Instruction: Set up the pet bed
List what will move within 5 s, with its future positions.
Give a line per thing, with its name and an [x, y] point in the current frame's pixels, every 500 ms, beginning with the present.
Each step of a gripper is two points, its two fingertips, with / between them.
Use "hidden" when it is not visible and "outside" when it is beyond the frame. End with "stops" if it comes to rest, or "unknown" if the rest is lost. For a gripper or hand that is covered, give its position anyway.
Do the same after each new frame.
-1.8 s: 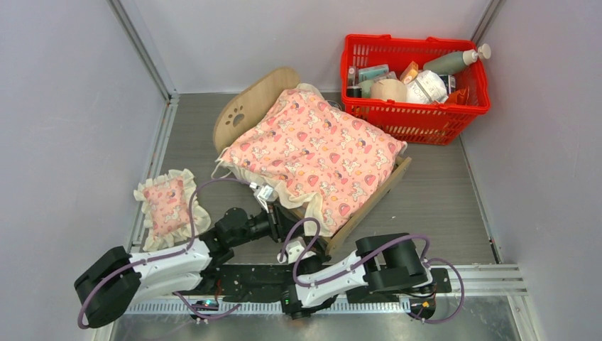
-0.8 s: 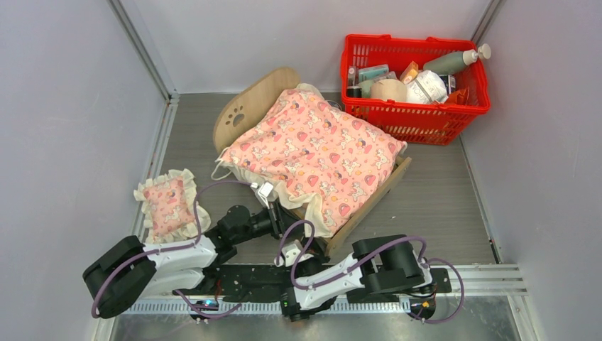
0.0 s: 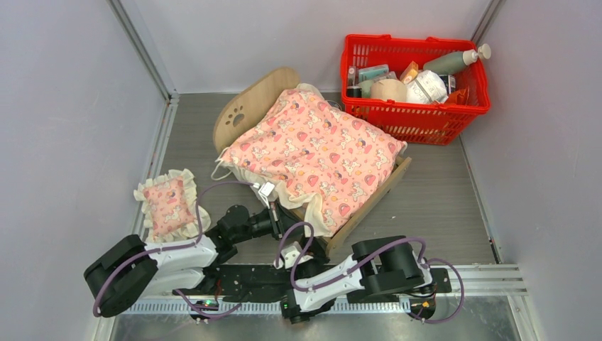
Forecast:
robot's left gripper: [309, 227]/[309, 227] [308, 221]/[308, 221] [308, 220]/[309, 220] [305, 218]/[305, 218] [298, 216]/[298, 216] [298, 217]/[299, 217] [300, 220]/[300, 220] stops
robot's right gripper: [307, 232]/[312, 230] [303, 238]/[319, 231] [300, 242]/[325, 229] [293, 242]/[320, 228] [310, 218]/[335, 206] [303, 218]/[315, 212] [326, 215]/[329, 213] [316, 217]/[334, 209] [307, 231]/[316, 221] [306, 230]/[313, 222] [312, 228]/[314, 224]

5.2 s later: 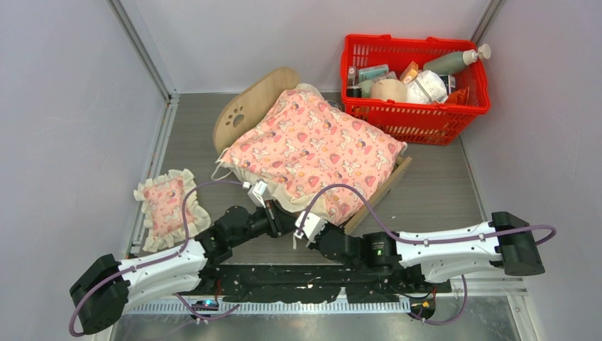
robot's left gripper: [302, 221]/[303, 221] [300, 220]/[303, 220] [299, 223]/[303, 224] [303, 225]/[307, 226] [304, 225]/[307, 225] [309, 228]/[311, 228] [310, 228]/[310, 228] [296, 222]/[296, 222] [299, 224]/[301, 224] [284, 216]/[289, 216] [261, 209]/[269, 209]
robot's right gripper: [313, 226]/[314, 224] [313, 226]/[314, 224] [313, 226]/[314, 224] [313, 227]/[314, 225] [313, 227]/[314, 225] [313, 227]/[314, 225] [313, 227]/[314, 225] [315, 229]/[316, 227] [316, 233]/[319, 227] [302, 232]/[314, 221] [307, 248]/[316, 243]

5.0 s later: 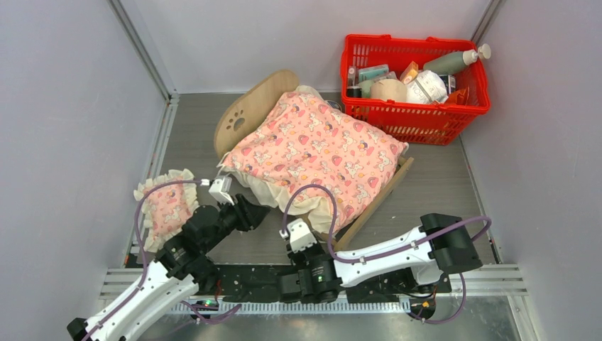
robot's left gripper: [261, 208]/[269, 208] [263, 215]/[272, 215] [266, 215]/[274, 215] [274, 218]/[281, 219] [287, 220]/[292, 221] [299, 228]/[304, 230] [298, 225]/[303, 233] [308, 228]/[311, 238] [315, 232]/[315, 233] [318, 245]/[318, 246] [313, 234]/[317, 246]
robot's right gripper: [305, 248]/[313, 244] [317, 243]/[322, 240] [316, 239]/[318, 238] [315, 239]/[316, 238] [318, 233]/[319, 232] [318, 232]/[318, 232] [318, 232]/[319, 232] [319, 232]/[319, 232] [319, 233]/[319, 232] [317, 231]/[317, 230] [312, 226]/[312, 225]

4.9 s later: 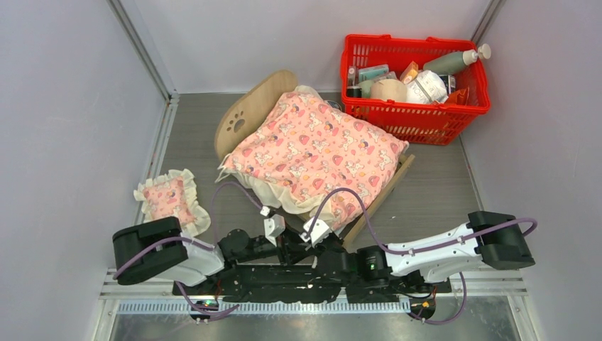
robot's left gripper: [315, 238]/[317, 250] [295, 219]/[302, 227] [293, 219]/[302, 222] [296, 219]/[305, 221] [302, 220]/[310, 221] [310, 222]/[310, 222] [307, 218]/[307, 218] [306, 217]/[306, 217] [305, 219]/[305, 219] [305, 220]/[305, 220] [314, 235]/[314, 235]
robot's right gripper: [312, 227]/[313, 227] [310, 227]/[311, 226] [310, 227]/[310, 227] [309, 228]/[310, 227] [310, 228]/[310, 227] [309, 229]/[310, 227] [308, 244]/[319, 235] [300, 252]/[316, 247] [302, 238]/[324, 236] [316, 233]/[317, 233] [334, 244]/[335, 244]

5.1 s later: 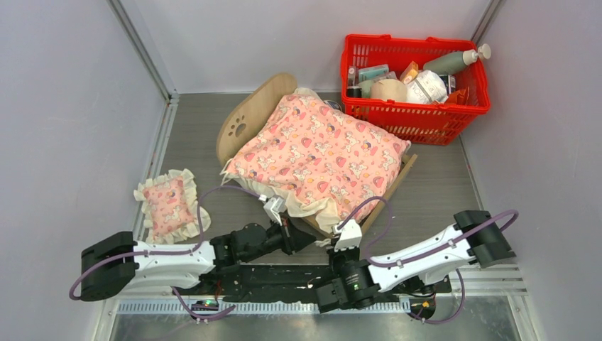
robot's left gripper: [314, 235]/[314, 235] [308, 236]/[308, 236] [309, 236]/[309, 236] [310, 234]/[311, 234] [313, 237]/[313, 237] [313, 234]/[313, 234] [315, 236]/[315, 236] [314, 247]/[315, 247] [315, 257]/[315, 257] [326, 268]/[326, 268] [340, 277]/[340, 277]
robot's right gripper: [335, 245]/[335, 245] [343, 243]/[344, 243] [309, 256]/[325, 251] [303, 255]/[322, 253] [294, 255]/[315, 254] [308, 251]/[309, 251] [338, 256]/[338, 256] [348, 251]/[348, 251] [362, 223]/[363, 223] [378, 212]/[379, 212] [383, 209]/[384, 209]

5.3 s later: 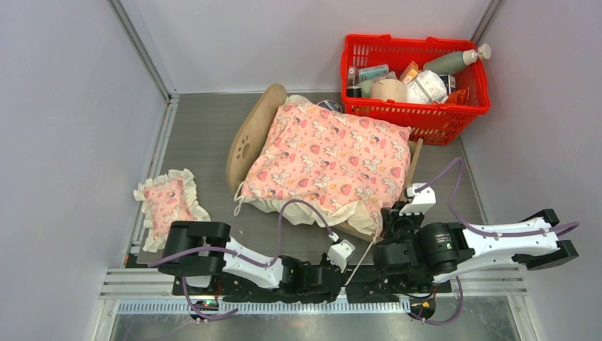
wooden pet bed frame: [322, 168] [322, 168] [322, 168] [322, 168] [319, 170] [286, 174] [269, 174] [259, 174] [250, 173] [253, 170] [258, 167]
pink ruffled mattress: [327, 165] [327, 165] [327, 165] [327, 165] [325, 167] [290, 174] [272, 174] [262, 173] [252, 172] [256, 169] [261, 166]
small pink ruffled pillow: [171, 209] [171, 209] [171, 209] [171, 209] [171, 209] [170, 210] [166, 212] [161, 214] [154, 217] stops
robot's left gripper: [346, 280]/[346, 280] [325, 257]/[335, 265] [246, 160]/[269, 163] [228, 145]/[252, 149] [232, 156]/[236, 156] [185, 179]/[191, 178] [171, 185]/[178, 183] [168, 185]/[176, 183] [153, 190]/[162, 187] [187, 179]/[193, 177] [175, 189]/[181, 186]
robot's right gripper: [385, 208]/[386, 208] [371, 208]/[392, 205] [358, 206]/[380, 200] [357, 197]/[381, 193] [389, 181]/[415, 184] [362, 188]/[387, 190] [348, 184]/[353, 183] [345, 178]/[351, 176] [328, 171]/[333, 169] [349, 152]/[353, 151] [336, 151]/[339, 150]

